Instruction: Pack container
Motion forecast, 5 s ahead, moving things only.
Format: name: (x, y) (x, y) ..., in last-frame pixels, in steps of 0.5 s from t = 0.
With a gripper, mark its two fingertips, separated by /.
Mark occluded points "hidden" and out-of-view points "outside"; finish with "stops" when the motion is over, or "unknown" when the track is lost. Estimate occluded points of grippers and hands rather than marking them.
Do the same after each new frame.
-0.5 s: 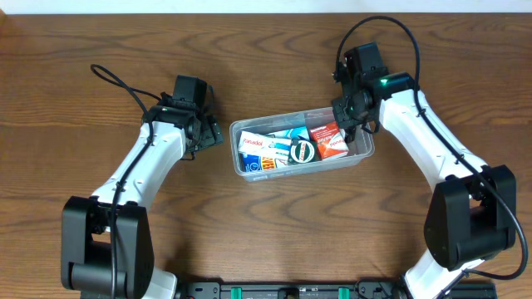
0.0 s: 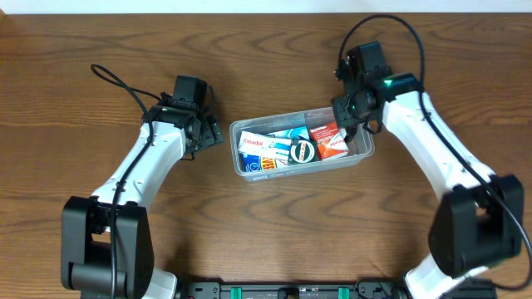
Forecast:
robot's right gripper: (337, 112)/(360, 106) (371, 124)/(424, 113) (417, 225)/(475, 213) (419, 249)/(476, 234) (411, 199)/(468, 184) (398, 164)/(452, 155) (386, 162)/(434, 155) (376, 168)/(423, 161) stops

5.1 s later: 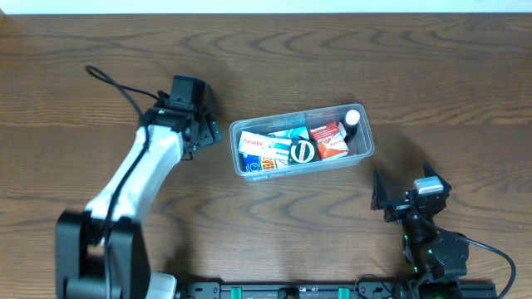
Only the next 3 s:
robot's left gripper: (171, 145)/(208, 132) (153, 176)/(192, 160) (150, 181)/(185, 167) (150, 168)/(192, 166) stops

